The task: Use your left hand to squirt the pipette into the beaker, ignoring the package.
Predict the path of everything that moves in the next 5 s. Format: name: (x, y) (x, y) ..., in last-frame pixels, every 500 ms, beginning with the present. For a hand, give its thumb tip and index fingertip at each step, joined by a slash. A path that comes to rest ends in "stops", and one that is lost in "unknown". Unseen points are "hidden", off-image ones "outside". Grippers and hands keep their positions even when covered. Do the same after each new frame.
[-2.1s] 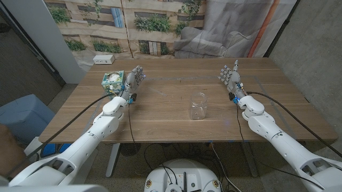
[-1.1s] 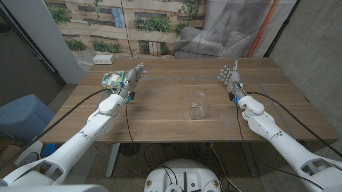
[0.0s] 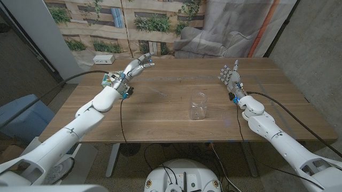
left robot hand: (154, 64)/(153, 53) (159, 66)/(159, 52) (161, 68)/(165, 52) (162, 73)/(168, 58) (161, 78)/(170, 65) (160, 82)/(172, 72) (160, 86)/(172, 76) (161, 89)/(171, 80) (160, 92)/(169, 83) (160, 94)/(168, 87) (160, 97)/(168, 91)

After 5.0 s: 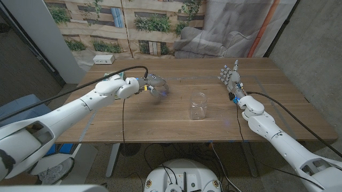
left robot hand: (160, 97)/(168, 91) (160, 99)/(168, 93) (159, 99)/(167, 94) (160, 99)/(166, 95) (161, 98)/(166, 95) (162, 97)/(166, 95) (163, 97)/(166, 95) (164, 97)/(167, 95) (163, 97)/(166, 95) (164, 94)/(167, 93) (165, 90)/(169, 89)

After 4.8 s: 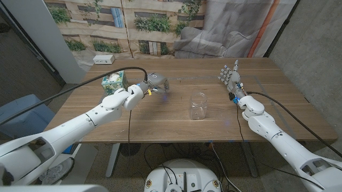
clear plastic pipette: (160, 90) (161, 87) (161, 84) (162, 81) (164, 78) (167, 76) (170, 74) (175, 73) (181, 74) (186, 73) (191, 74)
left robot hand: (165, 92)/(168, 91) (166, 89)/(169, 87) (166, 84)/(169, 82) (166, 79)/(170, 78) (167, 76)/(171, 75) (169, 73)/(173, 71) (173, 69)/(176, 66) (178, 67)/(180, 64) (183, 66)/(185, 63) (188, 65)/(190, 62) (193, 66)/(195, 63)

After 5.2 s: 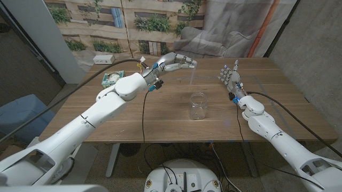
clear plastic pipette: (193, 74) (199, 77) (203, 79) (204, 83) (204, 86) (203, 89) (202, 92) (201, 95) (200, 98) stops
left robot hand: (194, 67)/(197, 63) (200, 68)/(203, 64) (204, 70)/(207, 66) (205, 73)/(209, 69) (205, 77)/(208, 73) (205, 80)/(208, 76) (204, 83)/(207, 79) (204, 86)/(206, 83) (203, 89)/(206, 86) (202, 91)/(205, 88) (201, 91)/(204, 88)

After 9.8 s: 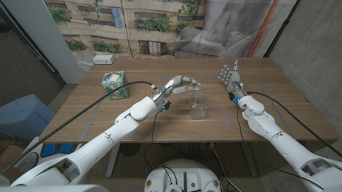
clear plastic pipette: (197, 97) (198, 93) (198, 90) (198, 84) (198, 77) (194, 69) (188, 63) (181, 64) (177, 67) (177, 72) (176, 75)
left robot hand: (199, 89)/(201, 85) (200, 86)/(203, 82) (202, 82)/(204, 78) (202, 76)/(204, 72) (201, 70)/(204, 66) (197, 62)/(200, 58) (190, 56)/(193, 52) (182, 57)/(185, 54) (178, 60)/(180, 56) (177, 64)/(179, 61) (176, 67)/(178, 64)

